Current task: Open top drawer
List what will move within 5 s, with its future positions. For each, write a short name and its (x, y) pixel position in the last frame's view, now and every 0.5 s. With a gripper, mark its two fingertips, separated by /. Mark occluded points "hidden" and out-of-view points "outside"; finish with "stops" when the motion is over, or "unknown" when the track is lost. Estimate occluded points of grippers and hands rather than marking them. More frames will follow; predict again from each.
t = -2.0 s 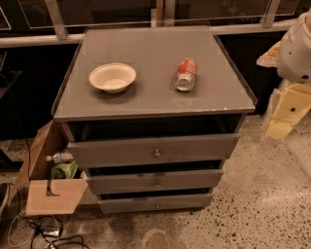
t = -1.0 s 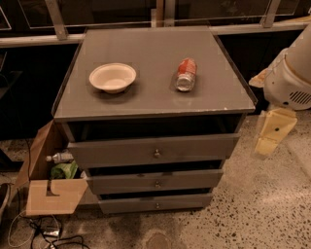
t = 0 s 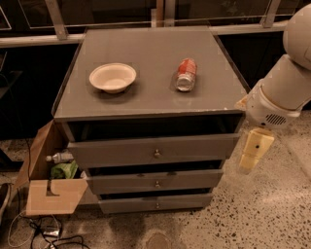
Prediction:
robot gripper: (243, 172)/(235, 106) (230, 184)/(224, 121) (217, 196)/(213, 136) (214, 192)/(212, 136) (212, 188)/(210, 137) (209, 183)/(208, 137) (207, 176)/(207, 135) (205, 175)/(204, 134) (203, 179)/(202, 139) (212, 184)/(211, 138) (221, 188)/(220, 138)

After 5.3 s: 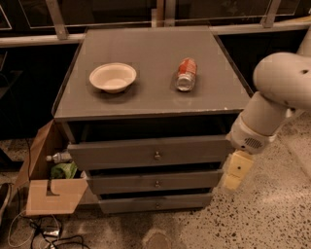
robot gripper: (227, 191)/(226, 138) (222, 188)/(221, 136) (209, 179)/(211, 130) (207, 178)/(209, 132) (204, 178)/(207, 134) (203, 176)/(205, 133) (200, 170)/(203, 129) (199, 174)/(201, 133) (198, 173)/(201, 135) (198, 171)/(201, 136) (198, 169)/(201, 136)

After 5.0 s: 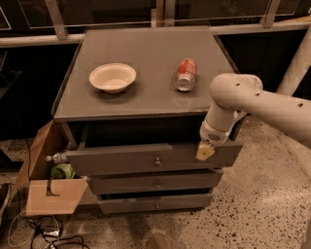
gray top drawer: (155, 148) (155, 150) (155, 151) (155, 152) (155, 155) (155, 157) (155, 157) stops
robot gripper: (198, 169)/(201, 136) (199, 170)/(201, 137) (199, 171)/(202, 138) (201, 173)/(204, 139) (205, 177)/(208, 141) (210, 180)/(212, 144) (211, 181)/(214, 144) (211, 181)/(214, 144) (211, 183)/(214, 144) (211, 186)/(214, 144) (211, 187)/(214, 144)

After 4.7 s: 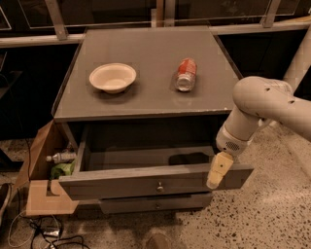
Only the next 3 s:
robot gripper: (211, 187)/(214, 144) (213, 191)/(215, 147) (216, 200)/(217, 155) (222, 207)/(222, 159) (225, 210)/(226, 161) (228, 212)/(228, 162) (227, 212)/(227, 162)

